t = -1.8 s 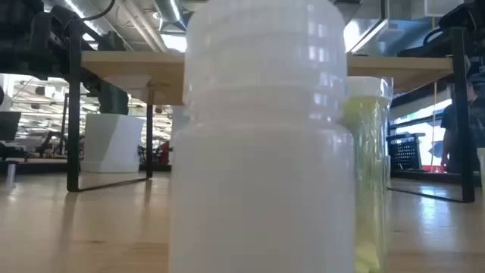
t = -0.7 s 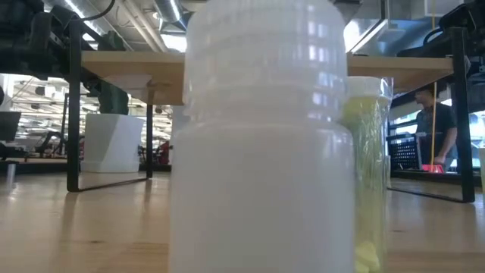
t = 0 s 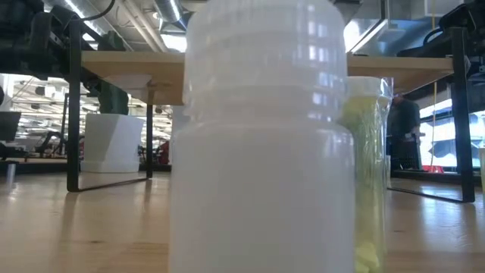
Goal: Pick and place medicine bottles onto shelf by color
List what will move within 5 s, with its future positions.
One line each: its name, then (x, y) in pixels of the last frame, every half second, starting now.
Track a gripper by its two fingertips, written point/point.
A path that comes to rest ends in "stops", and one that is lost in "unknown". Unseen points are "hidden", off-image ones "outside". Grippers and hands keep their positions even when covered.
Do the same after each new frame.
right gripper: (396, 58)/(399, 55) (396, 58)/(399, 55) (396, 58)/(399, 55) (396, 58)/(399, 55) (396, 46)/(399, 40) outside outside outside outside outside outside

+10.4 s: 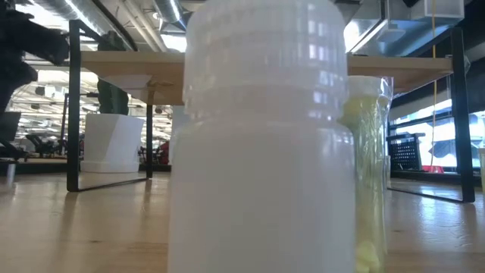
pink medicine bottle: hidden hidden hidden hidden hidden hidden hidden hidden (156, 4) (165, 20) (170, 37)

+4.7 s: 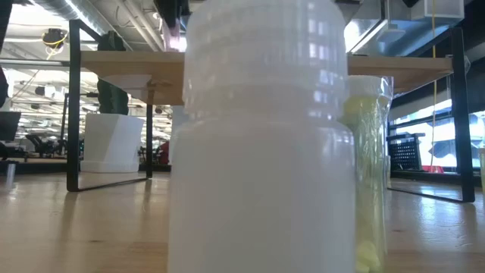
pink medicine bottle: (171, 30) (169, 42) (168, 49) hidden hidden hidden hidden hidden hidden hidden hidden
left gripper: (171, 28)/(180, 30) (168, 41)/(177, 42) (166, 50)/(175, 52) (165, 54)/(175, 55) (164, 58)/(174, 59) (164, 60)/(175, 62) (163, 60)/(177, 62) (163, 61)/(178, 62) (175, 44)/(198, 47) outside outside

